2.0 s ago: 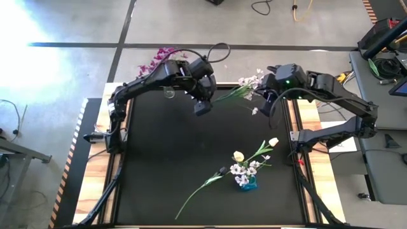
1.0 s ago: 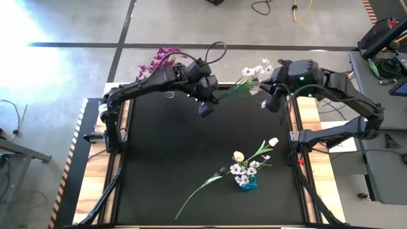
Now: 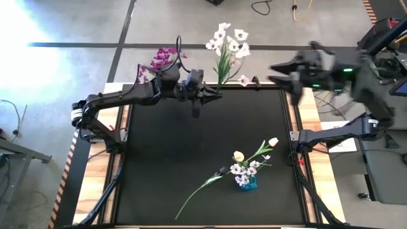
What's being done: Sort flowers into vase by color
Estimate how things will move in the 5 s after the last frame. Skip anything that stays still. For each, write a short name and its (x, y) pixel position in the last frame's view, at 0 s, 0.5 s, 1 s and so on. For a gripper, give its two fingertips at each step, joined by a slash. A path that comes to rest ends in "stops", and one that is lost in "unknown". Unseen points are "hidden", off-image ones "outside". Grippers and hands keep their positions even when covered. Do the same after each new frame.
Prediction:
white blossom bunch: (226, 60) (222, 60) (228, 61) (259, 64) (282, 89) (289, 110) (280, 134) (267, 152) (260, 159) stops
robot's left gripper: (222, 96)/(222, 96) (221, 95)/(221, 95) (221, 95)/(221, 96) (223, 96)/(223, 99) (224, 99)/(225, 104) (221, 95)/(221, 100) (217, 93)/(218, 98) (217, 93)/(217, 98) (216, 94)/(217, 99) (216, 95)/(217, 100) (217, 97)/(217, 102)
robot's right gripper: (257, 79)/(260, 71) (213, 87)/(215, 79) (212, 84)/(212, 83) (235, 83)/(235, 83) (255, 106)/(255, 106) (268, 125)/(268, 125) (262, 158)/(262, 157) (255, 167)/(255, 167) (251, 172)/(251, 169) (253, 175)/(252, 168) (255, 172)/(254, 165)

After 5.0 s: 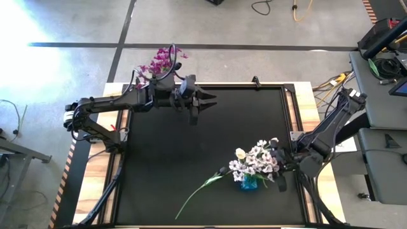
robot's left gripper: (217, 97)/(217, 102) (217, 97)/(217, 102) (216, 96)/(216, 101) (211, 109)/(212, 113) (202, 134)/(202, 137) (190, 170)/(190, 172) (188, 179)/(188, 179) (197, 190)/(199, 194) (200, 191)/(203, 197) (199, 193)/(199, 193) (198, 184)/(198, 184)
robot's right gripper: (255, 172)/(254, 165) (258, 173)/(257, 164) (261, 174)/(259, 161) (270, 163)/(267, 150) (275, 157)/(272, 143) (277, 138)/(276, 134) (275, 130)/(275, 129) (272, 132)/(272, 131) (272, 133)/(272, 132) (273, 133)/(273, 132) (276, 129)/(276, 128)

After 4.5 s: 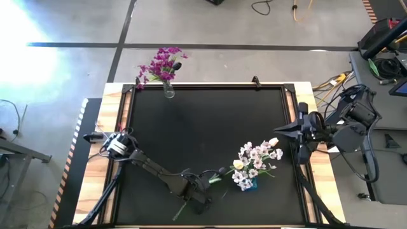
black tulip: (201, 188) (200, 187) (200, 186) (199, 186) (199, 186) (200, 186) (196, 179) (196, 180) (196, 180) (195, 180) (193, 172)
robot's left gripper: (199, 193)/(199, 193) (198, 184)/(198, 184) (201, 187)/(203, 191) (200, 187)/(200, 187) (202, 184)/(203, 186) (204, 187)/(207, 191) (202, 181)/(202, 181) (200, 171)/(200, 172) (202, 179)/(203, 185) (201, 178)/(202, 180) (200, 173)/(200, 173)
robot's right gripper: (273, 133)/(273, 132) (276, 129)/(276, 128) (276, 126)/(276, 125) (278, 123)/(278, 123) (279, 122)/(279, 121) stops

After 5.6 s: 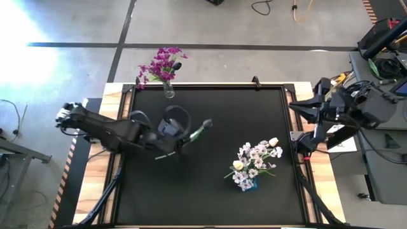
black tulip: (188, 140) (183, 123) (176, 104) (172, 90) (171, 84) (171, 80) (170, 78) (170, 76) (172, 78) stops
robot's left gripper: (190, 141)/(190, 141) (185, 123)/(185, 123) (174, 111)/(174, 111) (170, 98)/(170, 98) (169, 92)/(169, 92) (167, 84)/(167, 84) (165, 83)/(165, 83) (167, 85)/(167, 85) (170, 86)/(170, 86) (156, 85)/(156, 89) (144, 87)/(144, 91)
robot's right gripper: (286, 108)/(286, 107) (270, 106)/(270, 105) (211, 98)/(211, 97) (177, 93)/(178, 88) (170, 86)/(172, 79) (174, 81)/(177, 75) (170, 82)/(173, 76) (164, 80)/(167, 75) (165, 75)/(165, 75) stops

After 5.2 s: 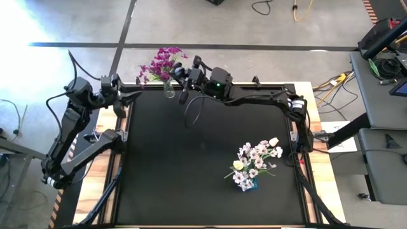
robot's right gripper: (168, 72)/(168, 72) (170, 70)/(170, 70) (167, 70)/(167, 70) (165, 70)/(165, 70) (163, 68)/(163, 68) (165, 62)/(165, 62) (162, 67)/(163, 66) (161, 66)/(164, 61) (163, 64)/(163, 64) (162, 67)/(162, 66) (162, 68)/(163, 65)

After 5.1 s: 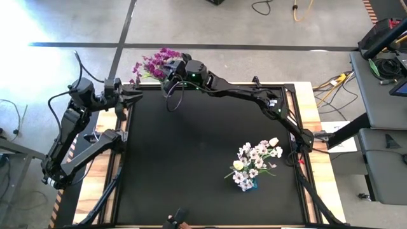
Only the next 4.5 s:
white tulip: (254, 156) (254, 156) (254, 156) (254, 156) (254, 156) (254, 156) (254, 156) (254, 156) (254, 156) (254, 147)
robot's left gripper: (143, 93)/(144, 96) (143, 93)/(144, 96) (144, 95)/(145, 97) (154, 105)/(154, 105) (167, 108)/(167, 108) (171, 103)/(171, 103) (173, 102)/(173, 102) (171, 105)/(171, 105) stops
robot's right gripper: (161, 68)/(164, 65) (160, 66)/(164, 60) (169, 62)/(171, 57) (209, 76)/(209, 76) (214, 104)/(214, 104) (243, 118)/(243, 118) (257, 143)/(260, 144) (259, 151)/(266, 155) (258, 153)/(262, 156) (259, 147)/(260, 147)

